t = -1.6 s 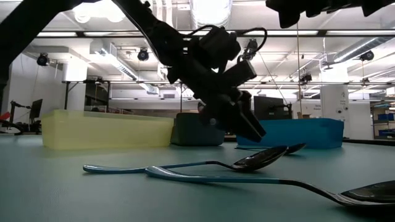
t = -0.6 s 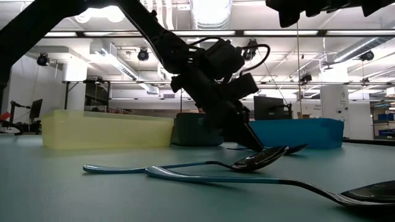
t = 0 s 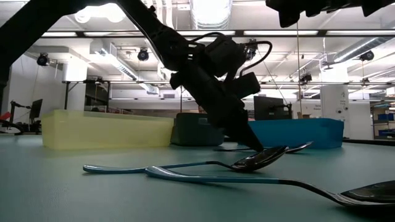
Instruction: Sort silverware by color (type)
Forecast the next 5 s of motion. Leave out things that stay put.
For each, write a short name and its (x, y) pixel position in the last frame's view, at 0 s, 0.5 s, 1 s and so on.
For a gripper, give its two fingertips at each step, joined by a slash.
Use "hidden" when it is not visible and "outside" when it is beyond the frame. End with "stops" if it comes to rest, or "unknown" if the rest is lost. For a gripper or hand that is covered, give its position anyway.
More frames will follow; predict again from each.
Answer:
dark metal spoon: (266, 149) (246, 128) (226, 108) (187, 104) (135, 110) hidden hidden hidden hidden hidden hidden
robot's left gripper: (258, 154)/(258, 154) (249, 135)/(249, 135) (230, 109)/(230, 109) (178, 87)/(178, 87) (127, 99)/(127, 99) (112, 118)/(112, 118) (107, 134)/(107, 134) (107, 135)/(108, 135) (109, 134)/(110, 134) (138, 101)/(139, 101) (158, 54)/(158, 55)
robot's right gripper: (269, 0)/(267, 2) outside outside outside (254, 2)/(253, 4) (248, 4)/(247, 6) (248, 4)/(247, 6) (248, 5)/(247, 6) (248, 5)/(247, 7) (244, 19)/(244, 21) (255, 83)/(257, 86)

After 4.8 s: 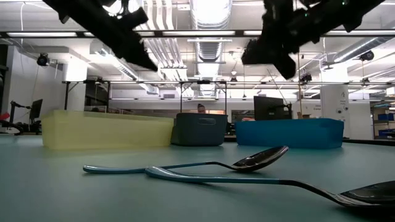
silver spoon: hidden hidden hidden hidden hidden hidden hidden hidden (393, 147) (383, 145) (346, 132)
robot's left gripper: (155, 70)/(156, 71) (157, 42)/(158, 42) (153, 43)/(153, 43) (143, 55)/(144, 56) stops
robot's right gripper: (241, 57)/(242, 60) (279, 99)/(282, 102) (370, 111)/(375, 112) outside outside outside outside outside outside outside (370, 133)/(370, 133)

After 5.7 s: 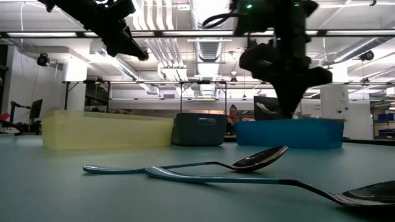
silver spoon: (295, 114) (275, 105) (283, 108) hidden hidden hidden hidden hidden hidden hidden hidden
robot's left gripper: (143, 54)/(144, 55) (143, 54)/(144, 55) (143, 55)/(144, 55) (143, 55)/(144, 55) (143, 54)/(144, 55) (143, 54)/(144, 55) (143, 54)/(144, 55) (143, 54)/(144, 55) (145, 56)/(145, 56) (148, 48)/(148, 48) (142, 41)/(142, 40)
robot's right gripper: (290, 115)/(290, 115) (272, 106)/(272, 106) (280, 108)/(280, 108) (281, 115)/(281, 115) (283, 131)/(283, 131) (281, 137)/(281, 137) (279, 138)/(279, 138) (278, 136)/(280, 135) (262, 110)/(265, 110) (245, 83)/(246, 83) (239, 60)/(241, 63)

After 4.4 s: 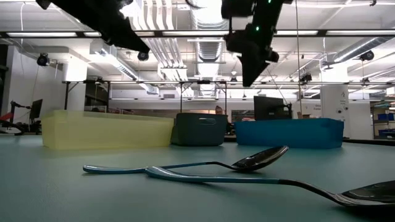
blue-handled spoon: (196, 163) (196, 163) (196, 163) (196, 163) (196, 163) (196, 163) (196, 163) (197, 163) (198, 162) (196, 159) (191, 136)
robot's left gripper: (148, 51)/(148, 51) (145, 41)/(144, 40) (145, 45)/(144, 44) (188, 71)/(187, 70) (207, 94)/(207, 94) (213, 124)/(214, 126) (214, 133)/(217, 137) (208, 151)/(210, 158) (213, 159)/(217, 163) (214, 162)/(214, 163) (209, 126)/(210, 126)
robot's right gripper: (246, 87)/(248, 88) (238, 66)/(240, 68) (258, 48)/(261, 54) (288, 60)/(289, 65) (295, 50)/(294, 60) (294, 63)/(293, 74) (298, 63)/(296, 75) (298, 63)/(296, 75) (299, 65)/(296, 76) (294, 65)/(292, 76) (274, 60)/(281, 71)

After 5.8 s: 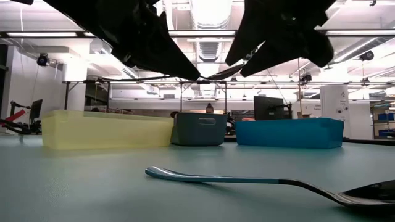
blue-handled spoon: (179, 76) (183, 80) (187, 84) (198, 86) (207, 71) (205, 62) (201, 57) (197, 51) (194, 43) (196, 22) (199, 2)
robot's left gripper: (196, 74)/(196, 74) (202, 63)/(202, 63) (202, 63)/(202, 63) (202, 55)/(205, 50) (191, 76)/(192, 73) (200, 79)/(203, 76) (205, 75)/(205, 74) (201, 62)/(201, 62) (195, 52)/(195, 52) (198, 22)/(198, 22) outside
robot's right gripper: (233, 63)/(245, 72) (225, 61)/(233, 68) (227, 60)/(227, 61) (232, 61)/(232, 61) (236, 37)/(236, 37) (230, 30)/(230, 30) (229, 30)/(229, 30) (225, 22)/(227, 23) outside outside outside

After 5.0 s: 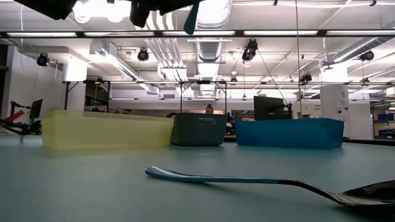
blue-handled spoon: (199, 2) (199, 1) (200, 1) (202, 1) (203, 5) (198, 18) (194, 33) (193, 54) (192, 77) (191, 100) (190, 114)
robot's left gripper: outside outside outside outside outside outside (145, 5)/(150, 2) (141, 21)/(147, 20) (137, 19)/(143, 19) (134, 22)/(141, 23) (134, 22)/(141, 23)
robot's right gripper: outside outside outside outside outside (199, 1)/(199, 1) (189, 36)/(189, 37) (187, 77)/(187, 77) (190, 102)/(190, 102) (192, 117)/(192, 117) (191, 118)/(192, 118)

